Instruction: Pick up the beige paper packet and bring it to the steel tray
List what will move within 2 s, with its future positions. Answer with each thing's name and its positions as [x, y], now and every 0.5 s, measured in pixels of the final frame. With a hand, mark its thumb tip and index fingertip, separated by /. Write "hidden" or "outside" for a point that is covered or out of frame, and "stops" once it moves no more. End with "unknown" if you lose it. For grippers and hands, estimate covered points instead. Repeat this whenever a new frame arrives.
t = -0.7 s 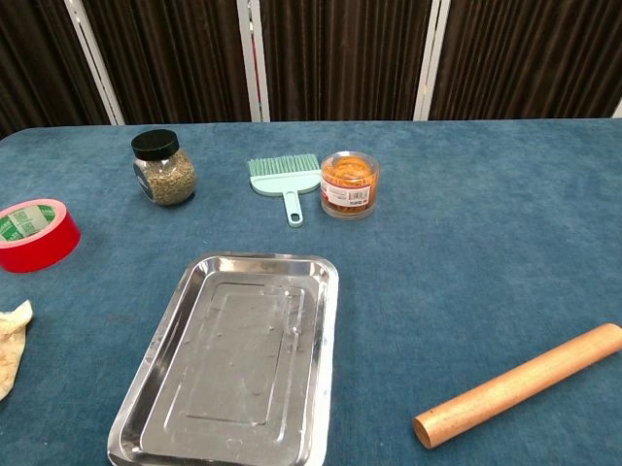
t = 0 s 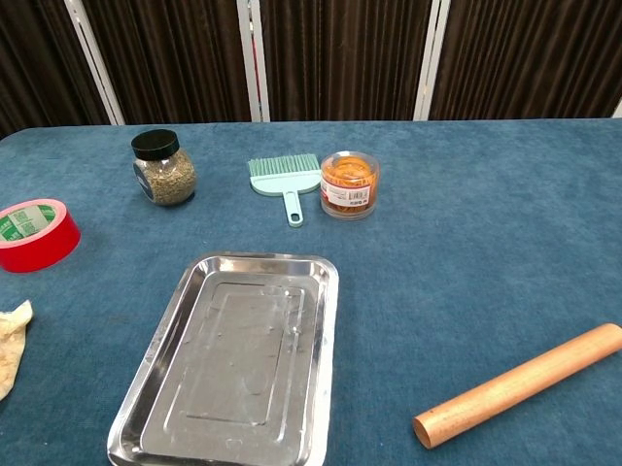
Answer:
beige paper packet: [8, 348] [5, 372] [28, 326] [150, 278] [277, 352]
five-fingered robot hand: outside outside outside [125, 247]/[142, 169] [179, 272]/[227, 149]

